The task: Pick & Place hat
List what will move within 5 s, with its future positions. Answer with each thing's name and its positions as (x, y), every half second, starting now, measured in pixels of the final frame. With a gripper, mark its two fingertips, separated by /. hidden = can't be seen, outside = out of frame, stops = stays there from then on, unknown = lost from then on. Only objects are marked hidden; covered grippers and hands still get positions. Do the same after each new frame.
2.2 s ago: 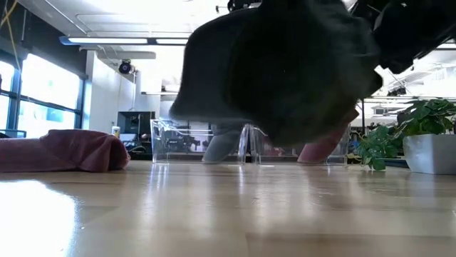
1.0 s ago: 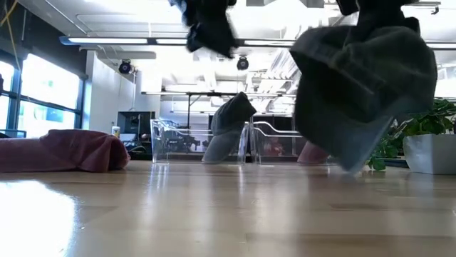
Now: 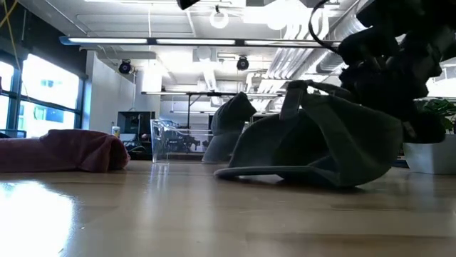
dark grey baseball cap: (324, 140) (378, 123) (353, 124) (362, 142) (363, 146) (363, 146) (361, 109) (359, 63) (356, 17) (350, 17) (337, 13)
robot's left gripper: outside outside (220, 1)/outside (214, 3)/outside (237, 79)/(241, 68) (239, 142)/(251, 131) (267, 170)/(276, 162) (276, 107)/(276, 107) (286, 30)/(286, 30) (264, 20)/(264, 20) (263, 13)/(263, 13)
robot's right gripper: (358, 135)/(358, 136) (421, 87)/(440, 104) (380, 74)/(384, 83) (385, 73)/(396, 87) (368, 22)/(371, 31) (409, 2)/(410, 13) outside outside (336, 22)/(336, 22) (314, 40)/(314, 40) (329, 17)/(329, 17)

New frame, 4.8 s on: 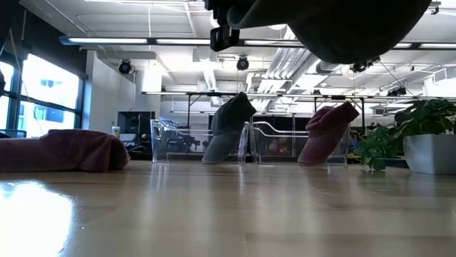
dark grey baseball cap: (346, 17) (324, 6) (342, 11) (341, 17) (349, 10) (342, 10) (341, 7) (332, 7) (323, 5) (325, 2) (310, 2)
robot's left gripper: (264, 17)/(264, 17) outside (263, 8)/(263, 8) (257, 9)/(257, 9) (261, 7)/(261, 7) (259, 5)/(259, 5) (259, 3)/(259, 3) (242, 5)/(242, 5) outside outside outside
robot's right gripper: outside (302, 18)/(302, 18) (353, 9)/(353, 9) (370, 25)/(370, 25) (409, 26)/(409, 26) (324, 4)/(324, 5) outside outside outside (389, 5)/outside (346, 18)/outside

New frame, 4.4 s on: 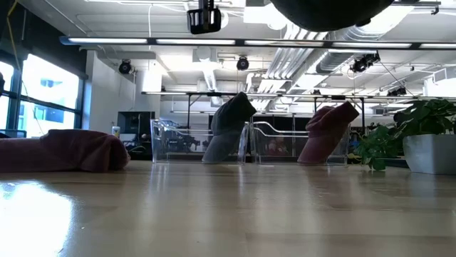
dark grey baseball cap: (328, 2) (313, 2) (298, 3) (278, 11) (234, 53) (208, 87) (207, 107) (209, 115) (212, 120) (215, 124) (217, 126)
robot's left gripper: outside outside outside (159, 55)/(162, 51) (141, 5)/(145, 2) (152, 27)/(154, 24) (155, 56)/(156, 54) (157, 68)/(159, 68) (158, 77)/(160, 76) (201, 109)/(203, 108) (219, 88)/(220, 87)
robot's right gripper: outside (342, 27)/outside outside outside (200, 20)/(200, 20) (206, 68)/(207, 68) (202, 87)/(203, 88) (209, 89)/(210, 91) (216, 62)/(224, 76) (262, 4)/(271, 15) outside

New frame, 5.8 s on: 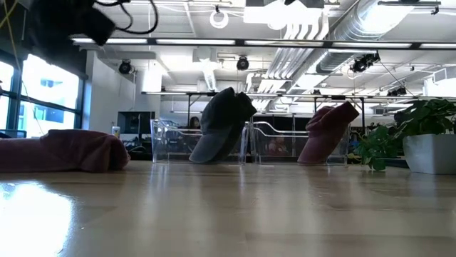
dusty red baseball cap: (63, 152) (166, 154) (269, 156) (316, 156) (320, 156) (336, 156) (363, 156) (363, 156) (367, 157) (371, 157) (352, 143)
robot's left gripper: (52, 62)/(53, 59) (45, 130)/(59, 132) (178, 97)/(184, 91) (169, 65)/(173, 58) (216, 141)/(247, 105) (269, 150)/(288, 119) (295, 127)/(296, 126) (312, 119)/(326, 92) (297, 152)/(318, 122) (322, 159)/(340, 128) (329, 138)/(341, 120)
robot's right gripper: outside/(287, 6) outside outside (356, 82)/(371, 96) (329, 31)/(339, 58) outside/(357, 22) outside/(362, 10) outside/(363, 9) outside/(364, 10) outside/(366, 8) outside/(370, 3)

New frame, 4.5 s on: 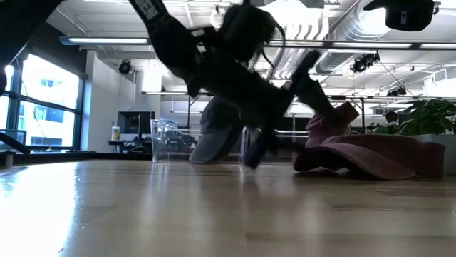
dusty red baseball cap: (371, 157) (352, 143) (333, 130) (316, 121) (305, 133) (295, 145) (287, 155) (288, 154) (292, 150) (305, 109) (312, 11)
robot's left gripper: (322, 159)/(340, 128) (329, 138)/(341, 120) (339, 120)/(340, 118) (258, 62)/(258, 62) (243, 87)/(243, 87) (191, 105)/(177, 110) (197, 98)/(213, 86) (217, 126)/(232, 117) (229, 157)/(239, 147) (254, 84)/(254, 84) (246, 10)/(246, 10)
robot's right gripper: outside/(366, 8) outside/(370, 3) outside/(373, 1) outside/(369, 3) outside/(364, 7) outside/(366, 13) (349, 34)/(355, 56) outside/(363, 27) outside/(369, 10) outside (314, 21)/(314, 22)

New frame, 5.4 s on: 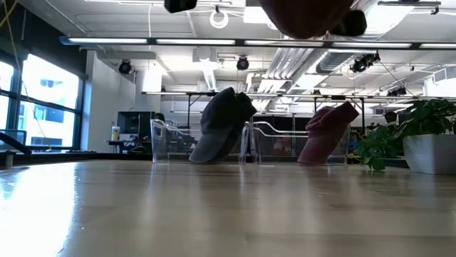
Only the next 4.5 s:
dusty red baseball cap: (305, 7) (300, 4) (295, 3) (294, 6) (296, 7) hidden hidden hidden (329, 14) (309, 28)
robot's left gripper: outside outside outside outside outside outside outside outside outside (166, 48)/(171, 40)
robot's right gripper: (303, 40)/(303, 40) outside outside (306, 6)/(306, 6) outside outside outside outside outside outside

